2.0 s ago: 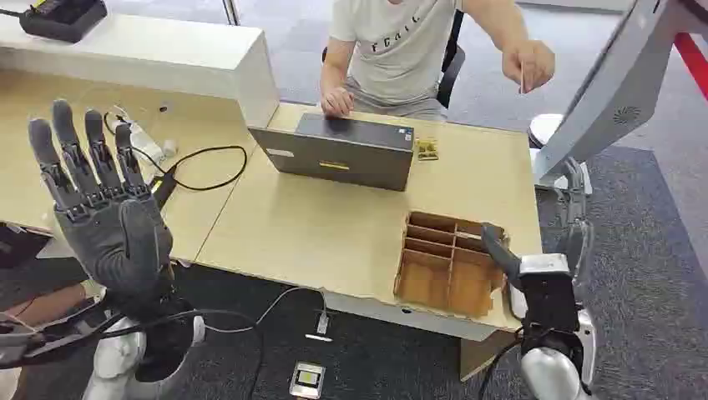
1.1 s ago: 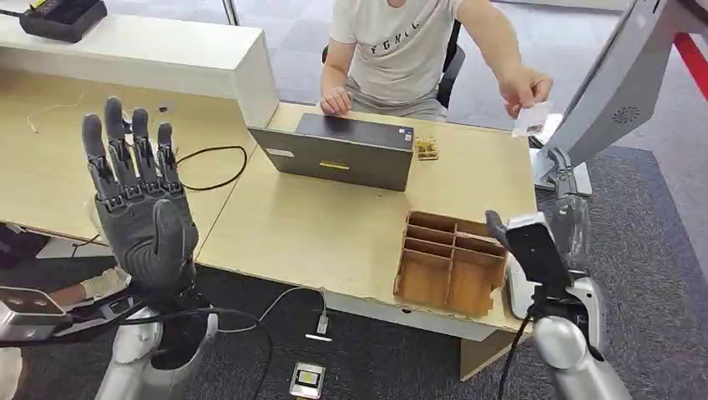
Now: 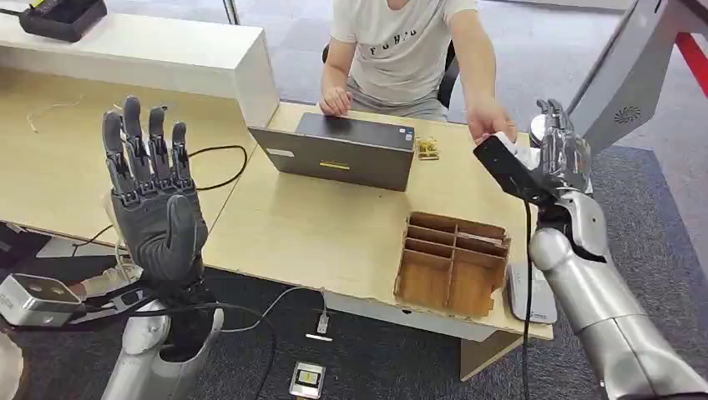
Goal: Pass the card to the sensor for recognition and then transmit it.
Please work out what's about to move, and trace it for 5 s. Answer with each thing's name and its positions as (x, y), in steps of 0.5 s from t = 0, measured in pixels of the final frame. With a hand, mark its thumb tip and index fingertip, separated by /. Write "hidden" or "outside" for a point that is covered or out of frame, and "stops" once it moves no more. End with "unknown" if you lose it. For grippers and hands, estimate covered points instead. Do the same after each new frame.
white ID card: (513, 148) (512, 155) (510, 159) (513, 159) (553, 191) (595, 250) (584, 277) (556, 281) (552, 289) (546, 299) (543, 302)
left robot hand: (179, 198)/(179, 124) (182, 195)/(184, 122) (186, 192)/(188, 120) (181, 187)/(179, 118) (166, 190)/(158, 126) (146, 191)/(133, 129) (135, 193)/(118, 128) (130, 196)/(112, 127) (126, 196)/(106, 124) (118, 196)/(96, 124) (116, 196)/(94, 125)
right robot hand: (520, 152)/(541, 102) (517, 156)/(521, 132) (514, 158)/(511, 149) (516, 162)/(508, 153) (554, 196)/(546, 185) (595, 257)/(586, 245) (584, 285)/(575, 273) (559, 287)/(551, 276) (555, 293)/(549, 282) (549, 303)/(547, 292) (548, 306)/(547, 296)
human hand on the right: (500, 138)/(513, 139) (498, 142)/(512, 143) (498, 141)/(508, 147) (484, 150)/(489, 159) (473, 158)/(478, 167) stops

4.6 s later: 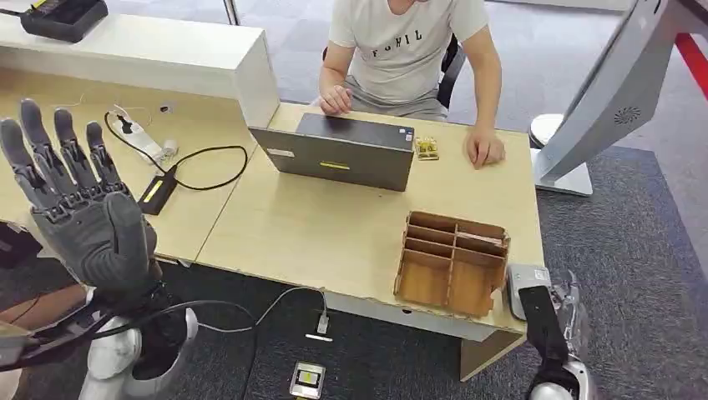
white ID card: (544, 301) (543, 302) (542, 304) (542, 300) (553, 272) (560, 225) (545, 170) (514, 147) (505, 139) (502, 133) (500, 127)
left robot hand: (116, 196)/(94, 124) (116, 196)/(94, 125) (115, 197)/(95, 127) (116, 198)/(96, 127) (123, 198)/(108, 124) (137, 193)/(130, 118) (156, 184)/(152, 109) (169, 183)/(167, 107) (171, 184)/(169, 110) (171, 186)/(169, 114) (170, 187)/(169, 118)
right robot hand: (548, 305)/(547, 294) (548, 307)/(547, 296) (548, 308)/(547, 299) (548, 305)/(547, 296) (557, 276)/(554, 265) (562, 229)/(559, 216) (545, 177)/(540, 163) (516, 154)/(509, 137) (506, 155)/(508, 127) (501, 162)/(516, 120) (497, 168)/(523, 112)
human hand on the right: (470, 157)/(477, 167) (470, 157)/(476, 167) (469, 158)/(475, 168) (469, 158)/(476, 168) (469, 158)/(476, 168) (471, 146)/(480, 156) (477, 119)/(489, 127) (475, 115)/(496, 125) (479, 116)/(497, 126) (485, 117)/(498, 126) (490, 118)/(499, 126)

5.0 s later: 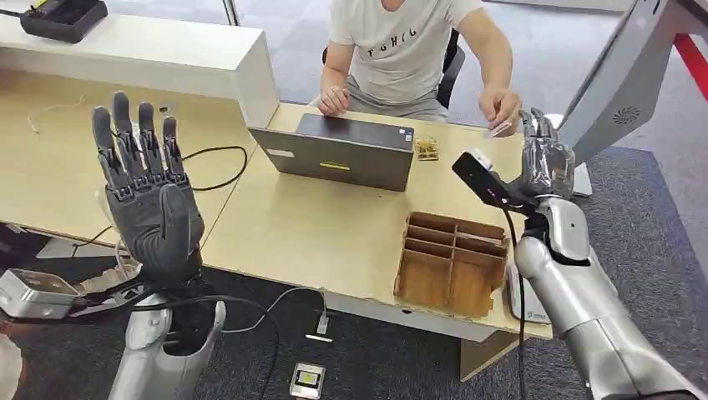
white ID card: (500, 127) (482, 131) (464, 135) stops
left robot hand: (170, 187)/(169, 118) (157, 187)/(151, 124) (144, 188)/(133, 130) (143, 189)/(134, 125) (145, 187)/(137, 118) (147, 186)/(138, 115) (144, 184)/(132, 112) (131, 176)/(115, 110) (118, 169)/(101, 107) (107, 162)/(89, 104) (99, 158)/(81, 101)
right robot hand: (497, 168)/(523, 112) (500, 215)/(529, 150) (503, 263)/(534, 188) (489, 273)/(518, 194) (471, 272)/(499, 193) (458, 272)/(482, 196) (453, 261)/(473, 197) (460, 258)/(480, 206) (467, 255)/(476, 224) (472, 251)/(471, 241) (472, 248)/(469, 238)
human hand on the right: (490, 118)/(499, 126) (475, 125)/(488, 131) (460, 131)/(477, 136) (430, 141)/(441, 152) (419, 141)/(427, 151) (417, 139)/(428, 148) (420, 142)/(431, 153) stops

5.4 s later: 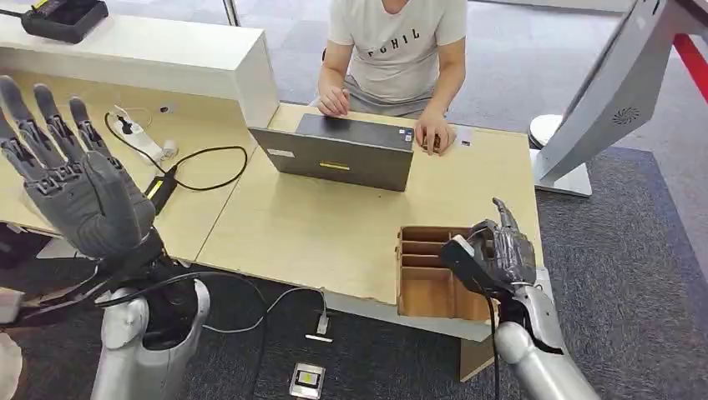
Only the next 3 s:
yellow patterned card: (470, 239) (478, 197) (486, 156) (479, 127) (480, 117) (474, 115) (446, 108)
left robot hand: (94, 155)/(76, 98) (102, 157)/(88, 96) (110, 159)/(100, 93) (128, 172)/(122, 102) (139, 178)/(136, 109) (146, 181)/(143, 115) (153, 186)/(149, 121)
right robot hand: (473, 240)/(469, 232) (485, 201)/(479, 192) (496, 162)/(488, 152) (490, 128)/(482, 120) (488, 117)/(480, 111) (489, 124)/(490, 103) (487, 137)/(510, 77)
human hand on the right: (419, 141)/(429, 154) (419, 141)/(430, 153) (419, 141)/(430, 153) (438, 104)/(450, 113) (464, 97)/(476, 101) (470, 107)/(478, 109) (441, 104)/(443, 112)

